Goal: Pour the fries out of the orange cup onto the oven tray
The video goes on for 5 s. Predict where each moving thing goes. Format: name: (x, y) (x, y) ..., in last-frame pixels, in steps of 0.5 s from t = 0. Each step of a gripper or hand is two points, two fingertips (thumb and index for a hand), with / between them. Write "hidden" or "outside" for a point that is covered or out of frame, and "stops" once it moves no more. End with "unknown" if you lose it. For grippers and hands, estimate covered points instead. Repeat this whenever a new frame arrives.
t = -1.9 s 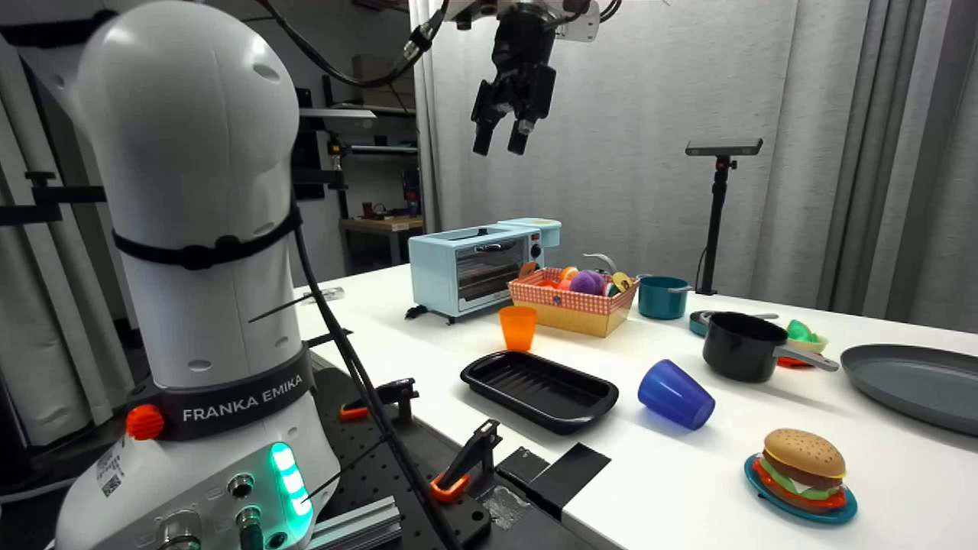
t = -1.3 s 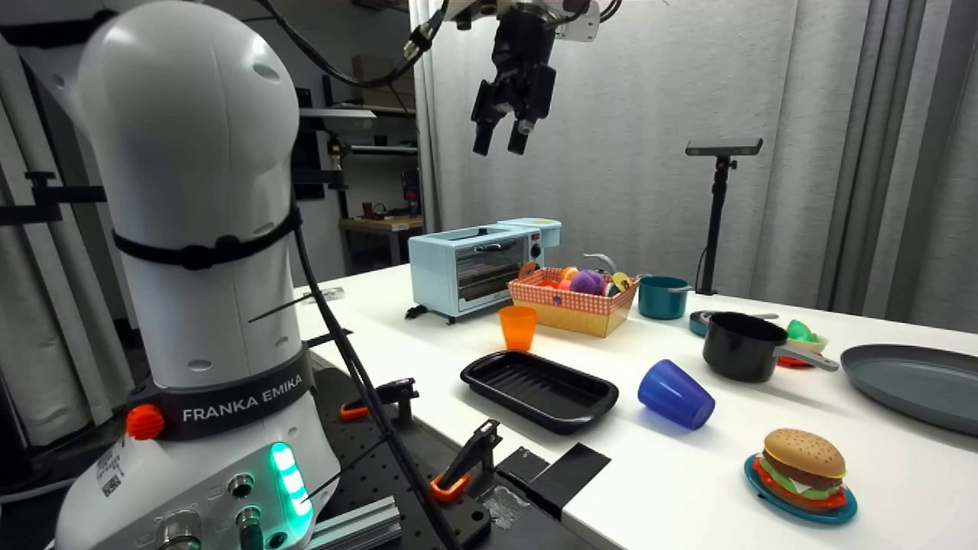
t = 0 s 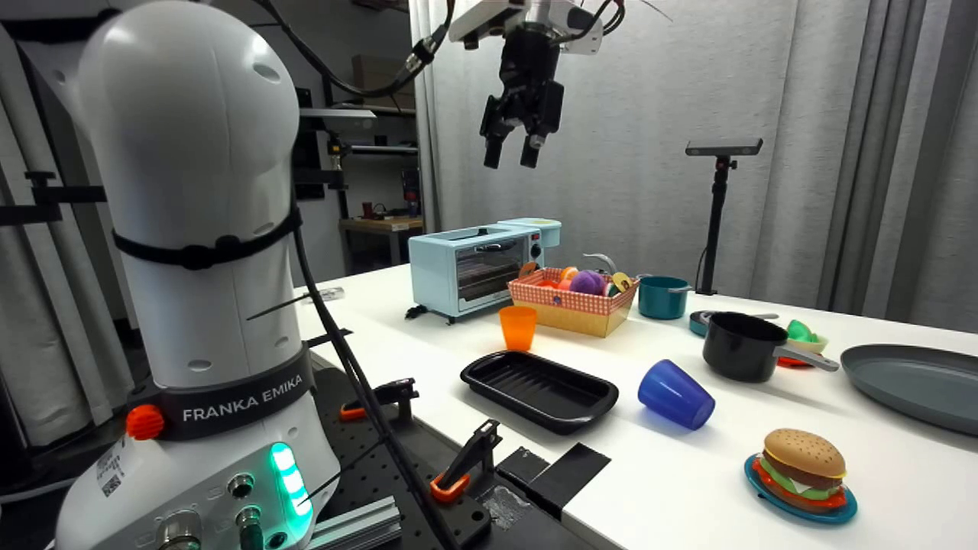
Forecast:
human hand: outside outside (0, 237)/(38, 232) (9, 259)/(72, 248) (6, 273)/(69, 263) (4, 267)/(49, 260) (2, 260)/(30, 257) (0, 255)/(14, 255) (1, 276)/(38, 271) (1, 287)/(46, 282) (0, 293)/(40, 289)
gripper: (526, 166)/(492, 167) (542, 201)/(503, 204) (545, 227)/(506, 229) (547, 239)/(509, 240) (544, 257)/(507, 256) (542, 273)/(506, 272) (543, 274)/(507, 273) (535, 278)/(499, 277) (521, 287)/(485, 286) (525, 295)/(489, 293) (522, 306)/(487, 303)

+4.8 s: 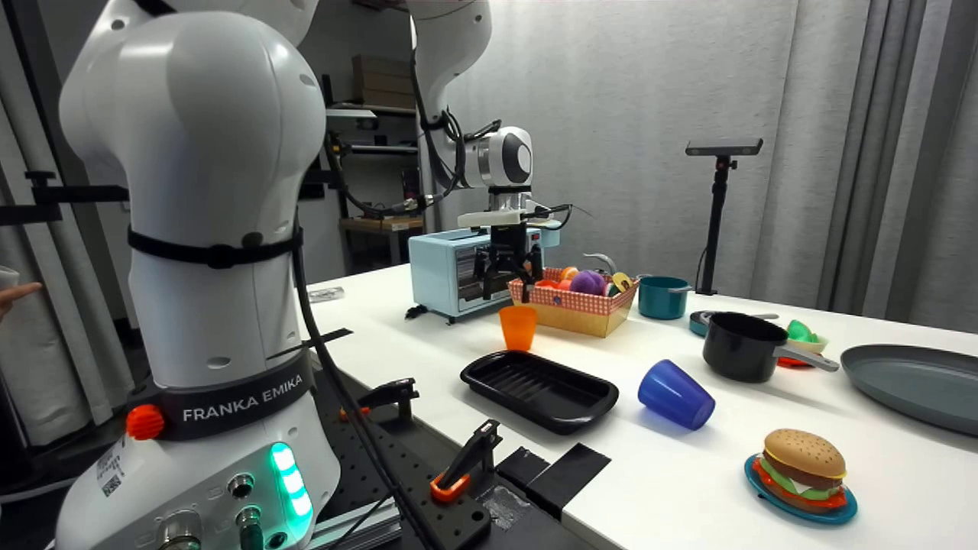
orange cup: (518, 328) (518, 328) (518, 328) (515, 328) (506, 325) (509, 317) (512, 308) (508, 297) (502, 288) stops
gripper: (524, 302)/(488, 300) (521, 311)/(486, 308) (518, 318)/(485, 314) (500, 320)/(485, 318) (494, 317)/(492, 317) (502, 307)/(500, 307) (499, 299)/(497, 299) (494, 288)/(492, 288) (488, 280)/(486, 280) stops

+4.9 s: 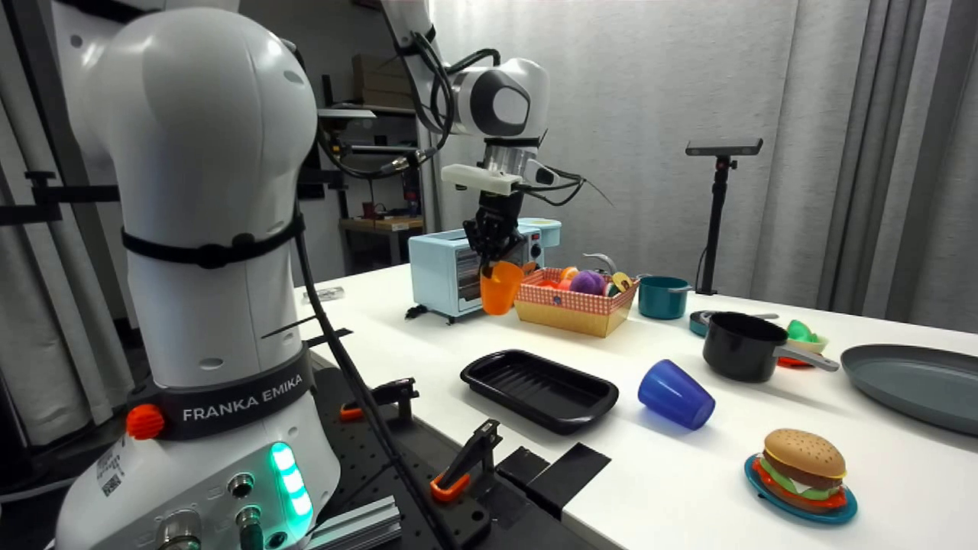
orange cup: (500, 287) (483, 287) (474, 275) (467, 262) (459, 250) (456, 243) (454, 234) (455, 228) (454, 217) (454, 211) (455, 206)
yellow toy fry: hidden hidden hidden hidden hidden hidden hidden hidden (469, 234) (491, 258) (550, 399)
yellow toy fry: hidden hidden hidden hidden hidden hidden hidden hidden hidden (491, 250) (516, 396)
yellow toy fry: hidden hidden hidden hidden hidden hidden hidden hidden hidden (485, 243) (535, 380)
yellow toy fry: hidden hidden hidden hidden hidden hidden hidden hidden hidden (478, 239) (494, 382)
yellow toy fry: hidden hidden hidden hidden hidden hidden hidden hidden hidden (476, 233) (513, 359)
gripper: (485, 278)/(482, 277) (470, 275)/(468, 274) (453, 266)/(451, 265) (458, 247)/(456, 245) (451, 231)/(449, 228) (451, 225)/(449, 222) (451, 216)/(450, 213) (455, 210)/(454, 206) (457, 199)/(456, 196) (459, 194)/(458, 190) (463, 189)/(462, 185)

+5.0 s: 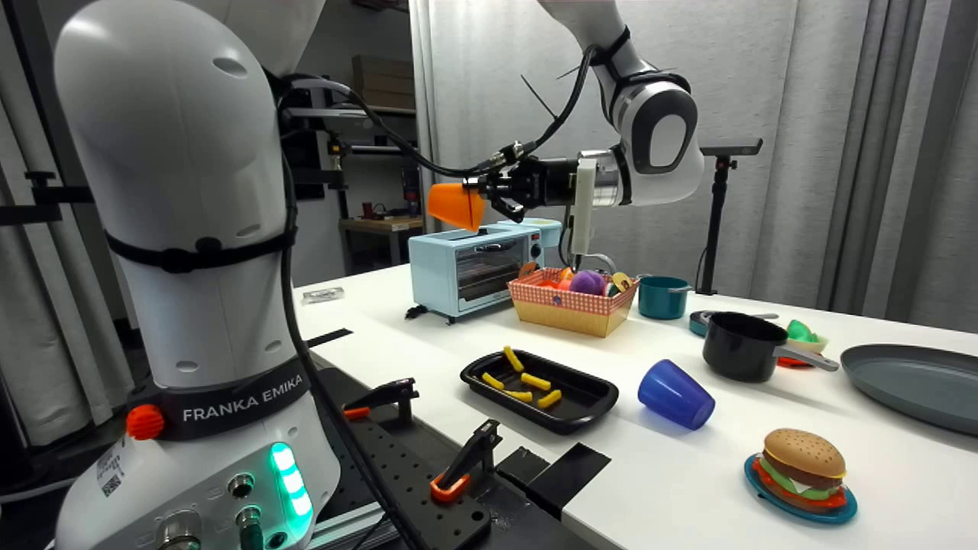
orange cup: (455, 206) (463, 211) (476, 225) (485, 234) (493, 237) (500, 239) (506, 240) (514, 244) (522, 250) (537, 255) (546, 260)
gripper: (463, 189)/(462, 185) (465, 189)/(464, 186) (478, 208)/(477, 205) (485, 220)/(484, 217) (486, 222)/(484, 219) (491, 222)/(489, 220) (495, 224)/(493, 222) (494, 229)/(492, 227) (505, 239)/(502, 238) (522, 245)/(519, 245) (530, 253)/(528, 253)

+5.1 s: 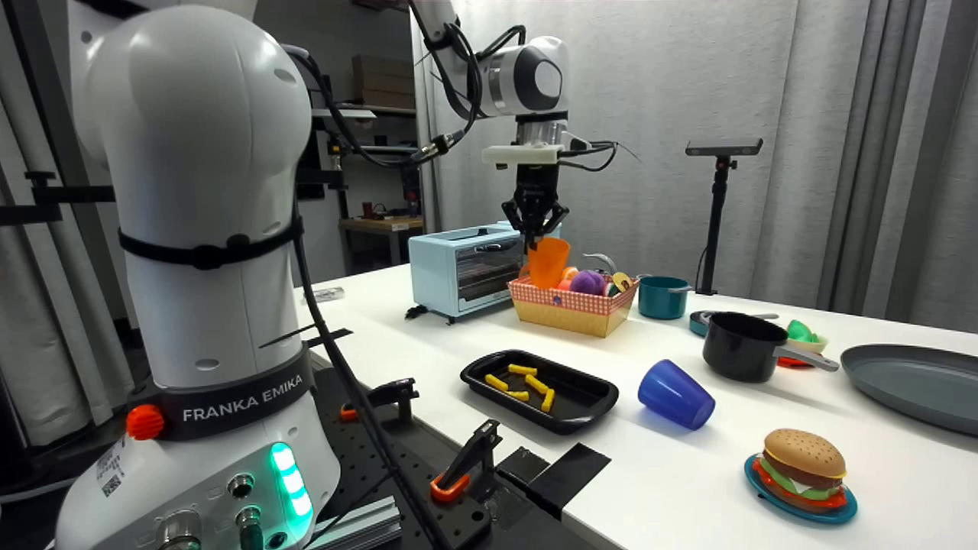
orange cup: (547, 261) (559, 269) (570, 277) (576, 287) (583, 295) (588, 302) (592, 311) (597, 319) (599, 326) stops
human hand: outside outside (0, 316)/(21, 316) (0, 333)/(11, 334) (0, 348)/(10, 350) (0, 362)/(17, 365) (0, 371)/(18, 373) outside outside outside outside
gripper: (531, 254)/(528, 254) (542, 261)/(539, 260) (555, 268)/(553, 268) (561, 277)/(558, 277) (566, 286)/(564, 286) (572, 294)/(569, 293) (577, 301)/(574, 301) (581, 312)/(579, 311) (583, 317)/(581, 316) stops

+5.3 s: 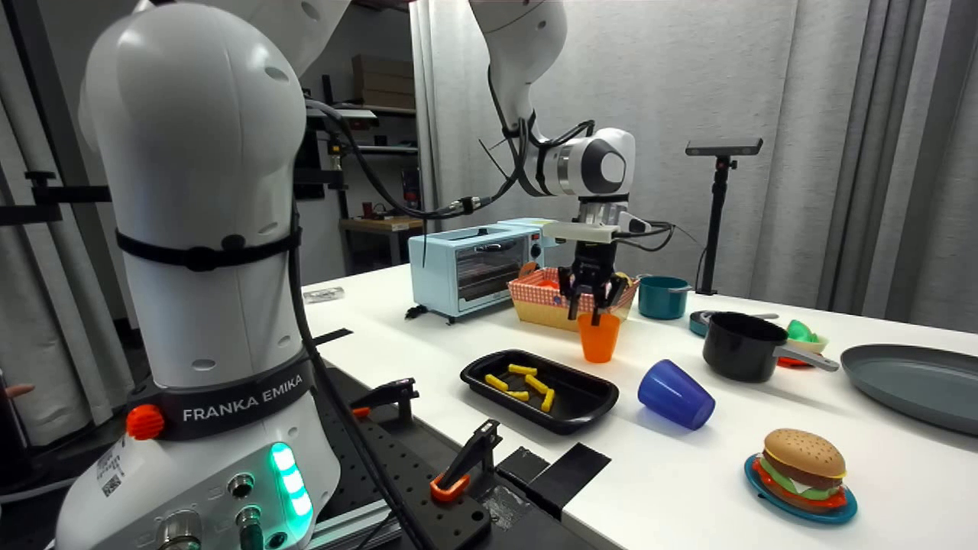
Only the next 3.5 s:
gripper: (593, 325)/(573, 319) (604, 321)/(566, 311) (601, 309)/(563, 300) (587, 291)/(548, 283) (567, 281)/(527, 273) (549, 271)/(508, 264) (536, 266)/(496, 259) (530, 264)/(489, 257)

